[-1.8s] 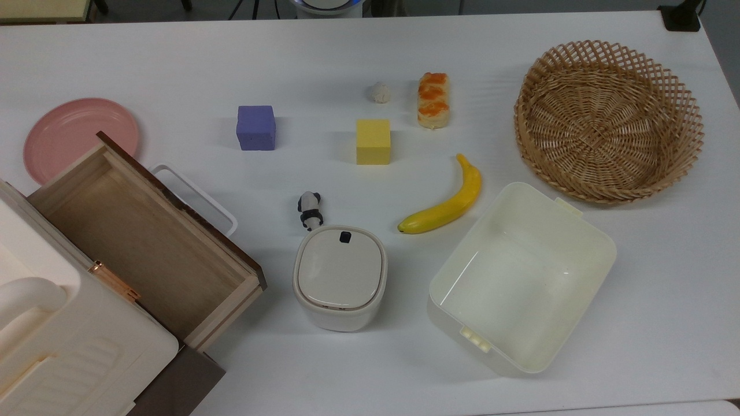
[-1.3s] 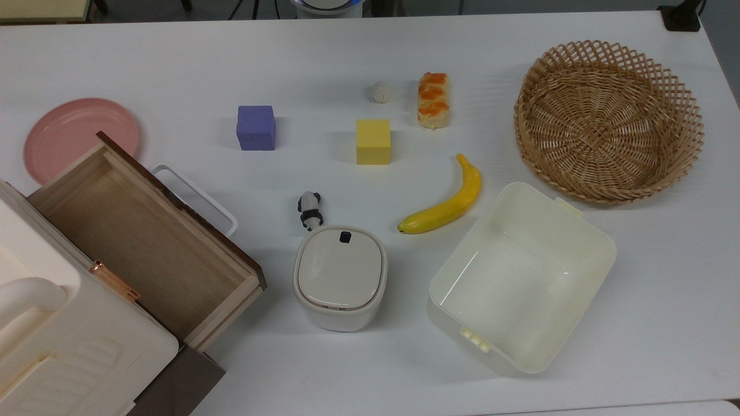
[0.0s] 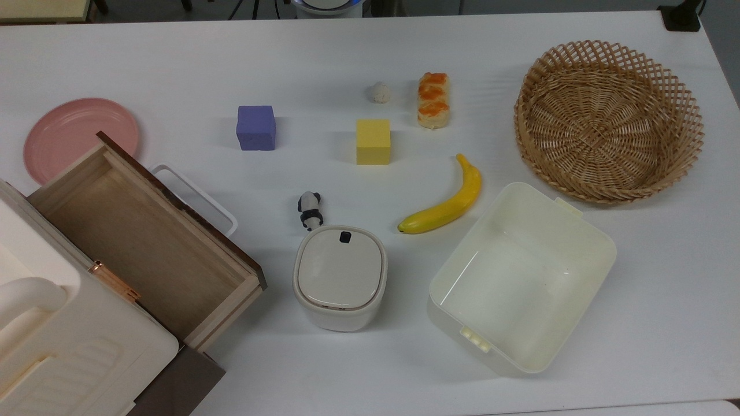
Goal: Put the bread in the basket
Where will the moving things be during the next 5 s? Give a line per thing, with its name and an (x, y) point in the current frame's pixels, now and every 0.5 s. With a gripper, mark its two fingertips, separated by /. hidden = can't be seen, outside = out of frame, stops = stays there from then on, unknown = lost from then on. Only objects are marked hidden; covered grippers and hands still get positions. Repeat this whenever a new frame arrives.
toasted bread loaf: (434, 101) (434, 101) (434, 101) (434, 101) (434, 101) (434, 101) (434, 101) (437, 93) (482, 81) (567, 86) (550, 113)
black two-finger gripper: outside outside (245, 34)/(319, 32) (267, 32)/(338, 30) (335, 39)/(398, 34) (393, 74)/(447, 70) (413, 99)/(458, 96) (421, 91)/(455, 89) (466, 78)/(500, 75) (550, 85)/(590, 82) (543, 86)/(601, 86)

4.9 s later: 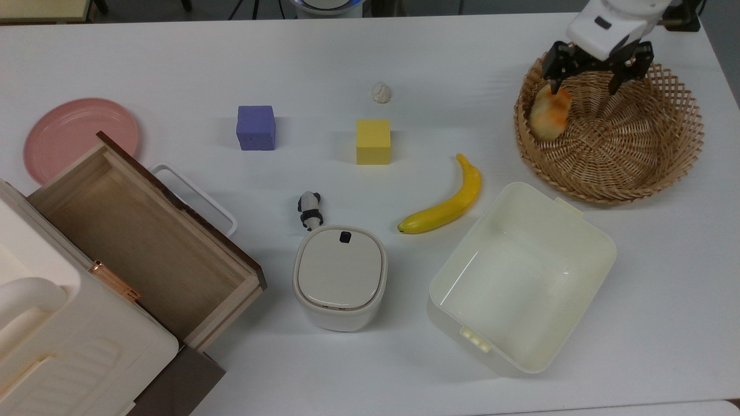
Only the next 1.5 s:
black two-finger gripper: (554, 92)/(612, 92) (455, 52)/(518, 54) (289, 40)/(359, 46) (230, 58)/(301, 64)

